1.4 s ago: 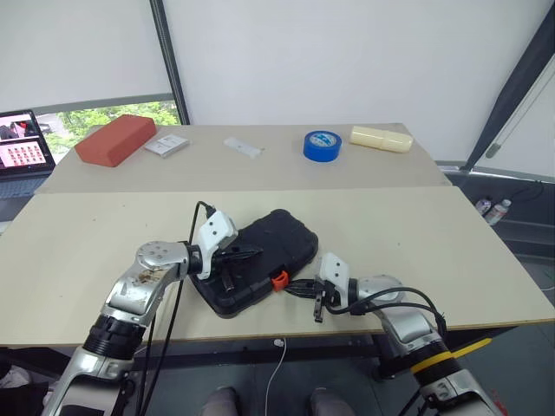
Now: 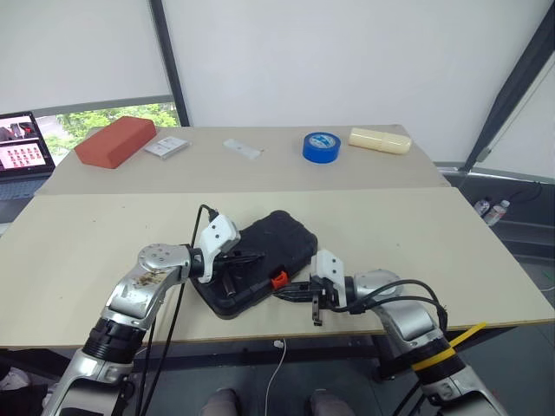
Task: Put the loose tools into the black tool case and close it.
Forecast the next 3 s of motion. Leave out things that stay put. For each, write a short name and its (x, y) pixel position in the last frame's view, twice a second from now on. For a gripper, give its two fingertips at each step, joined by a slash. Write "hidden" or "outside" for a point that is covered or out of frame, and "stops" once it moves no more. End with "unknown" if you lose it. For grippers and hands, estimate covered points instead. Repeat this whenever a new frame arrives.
right gripper: (273, 295)/(274, 292) (278, 293)/(278, 290) (284, 290)/(285, 287) (283, 288)/(283, 286) (281, 287)/(282, 284) (275, 287)/(276, 284) (281, 281)/(283, 275)

